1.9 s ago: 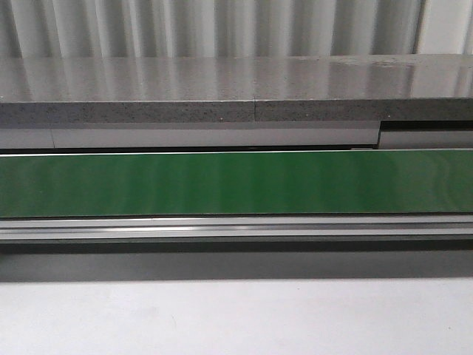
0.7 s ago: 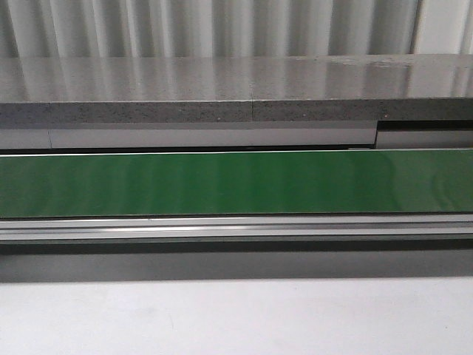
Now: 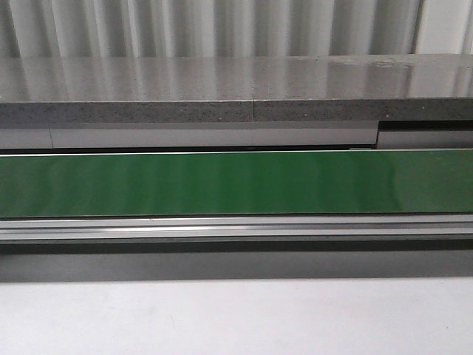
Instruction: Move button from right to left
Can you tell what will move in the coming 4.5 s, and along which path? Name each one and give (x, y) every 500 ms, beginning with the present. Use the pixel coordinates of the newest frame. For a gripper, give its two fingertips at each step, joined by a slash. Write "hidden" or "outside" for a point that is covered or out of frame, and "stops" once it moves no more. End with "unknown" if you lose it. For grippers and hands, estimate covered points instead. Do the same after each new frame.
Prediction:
yellow push button switch: hidden (472, 166) (472, 166) (455, 167) (427, 167) (400, 168) (362, 169) (316, 169) (290, 170) (265, 170)
robot's left gripper: outside outside outside outside outside outside outside outside outside outside/(54, 67)

